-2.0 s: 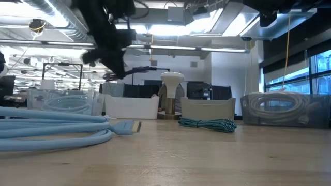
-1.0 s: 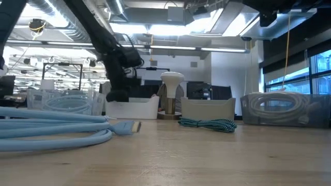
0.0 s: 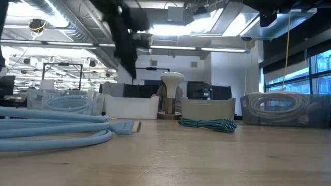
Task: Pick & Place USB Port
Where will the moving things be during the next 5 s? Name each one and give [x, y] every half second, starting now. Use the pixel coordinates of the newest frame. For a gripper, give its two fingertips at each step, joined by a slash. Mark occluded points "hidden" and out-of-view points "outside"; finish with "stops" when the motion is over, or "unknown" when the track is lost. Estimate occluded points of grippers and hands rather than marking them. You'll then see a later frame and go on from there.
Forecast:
light blue coiled HDMI cable: [58, 129] [58, 129] [58, 129] [59, 127] [55, 120] [67, 77] [79, 57] [79, 70] [70, 93] [67, 99] [65, 101]
robot's left gripper: [135, 79]/[134, 79] [102, 54]/[93, 44] [82, 80]/[68, 75] [87, 119]/[78, 121] [82, 129]/[81, 129] [85, 61]/[85, 61] [80, 49]/[80, 50] [83, 57]/[83, 57] [76, 82]/[75, 82] [71, 92]/[71, 93] [74, 85]/[74, 88]

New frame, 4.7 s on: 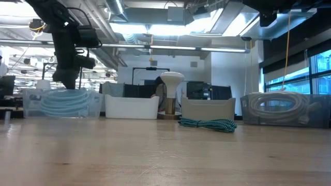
robot's left gripper: [73, 92]/[73, 93] [74, 82]/[73, 85] [95, 51]/[96, 50] [103, 2]/outside [100, 23]/[93, 13] [98, 23]/[90, 13] stops
robot's right gripper: outside/[243, 1] outside/[243, 1] outside/[243, 1] outside/[243, 1] outside outside/[236, 6] outside outside outside outside outside

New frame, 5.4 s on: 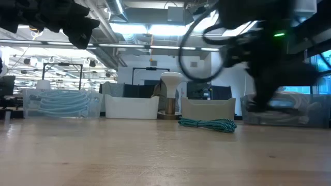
black USB cable bundle: [271, 109] [214, 79] [198, 75] [201, 94] hidden hidden hidden hidden hidden hidden hidden
teal braided cable bundle: [208, 125] [208, 125] [208, 125] [208, 125] [208, 125] [208, 125] [208, 125] [208, 125] [208, 125] [210, 124] [203, 59]
translucent grey plastic bin: [285, 110] [278, 110] stops
robot's left gripper: [98, 23]/[90, 13] [98, 23]/[90, 14] [98, 23]/[90, 14] [98, 23]/[90, 14] [98, 23]/[90, 14] [98, 23]/[90, 14] [98, 23]/[90, 14] [99, 17]/[91, 6] [101, 18]/[94, 8] [104, 23]/[97, 13] [107, 40]/[102, 32]
robot's right gripper: [260, 107]/[260, 107] [209, 77]/[209, 77] [193, 71]/[193, 71] [195, 91]/[195, 91] [201, 103]/[201, 103] [205, 95]/[208, 94] [202, 19]/[201, 28] [219, 26]/[216, 40] [200, 97]/[206, 100] [201, 130]/[205, 129] [197, 70]/[197, 70]

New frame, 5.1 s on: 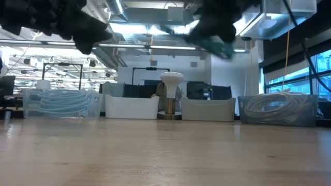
teal braided cable bundle: [201, 42] [192, 15] [188, 5] [188, 7] [176, 18] [155, 52] [129, 82] hidden hidden hidden hidden
robot's left gripper: [111, 36]/[107, 29] outside outside outside outside [156, 52]/[156, 52] [135, 78]/[135, 78] [136, 104]/[136, 104] [136, 105]/[135, 108] [135, 57]/[135, 57] [79, 20]/[71, 10]
robot's right gripper: [189, 46]/[189, 47] outside outside outside [206, 13]/[205, 21] [257, 69]/[261, 70] [255, 90]/[259, 91] stops

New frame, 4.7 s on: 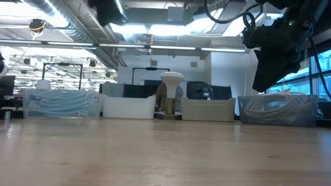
black looped USB cable: hidden hidden hidden hidden [71, 89] [120, 29] [141, 16] [154, 15] [169, 12] [180, 14] [181, 14]
robot's left gripper: [124, 28]/[123, 23] [42, 50]/[26, 41] outside outside [29, 122]/[26, 122] [125, 29]/[124, 29] [139, 25]/[138, 25] [150, 26]/[150, 26] [167, 16]/[167, 16] [182, 20]/[182, 20] [183, 20]/[183, 19]
robot's right gripper: [255, 90]/[259, 92] [255, 90]/[259, 92] [254, 89]/[258, 92] [254, 89]/[258, 91] [252, 88]/[256, 91] [206, 50]/[211, 53] [187, 29]/[192, 31] [181, 21]/[184, 26] [179, 16]/[181, 20] [178, 12]/[180, 17] [179, 14]/[179, 15]

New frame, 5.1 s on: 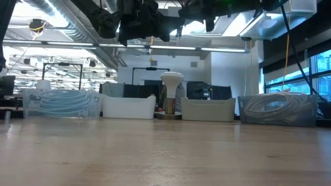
black looped USB cable: [181, 14] [195, 22] [225, 31] [234, 50] [212, 79] [207, 99] hidden hidden hidden hidden hidden
robot's left gripper: [184, 20]/[183, 19] [175, 32]/[173, 28] [132, 36]/[129, 32] [109, 34]/[107, 30] [107, 30]/[105, 26] [107, 31]/[105, 26] [107, 31]/[105, 26] [107, 32]/[105, 27] [125, 49]/[126, 48] [137, 72]/[137, 74] [138, 77]/[138, 79]
robot's right gripper: [179, 14]/[179, 15] [193, 27]/[194, 27] [226, 45]/[227, 45] [235, 54]/[236, 54] [214, 82]/[215, 82] [209, 105]/[209, 105] [207, 105]/[211, 105] [208, 77]/[213, 78] [215, 50]/[220, 54] [219, 54]/[224, 57] [219, 54]/[224, 57]

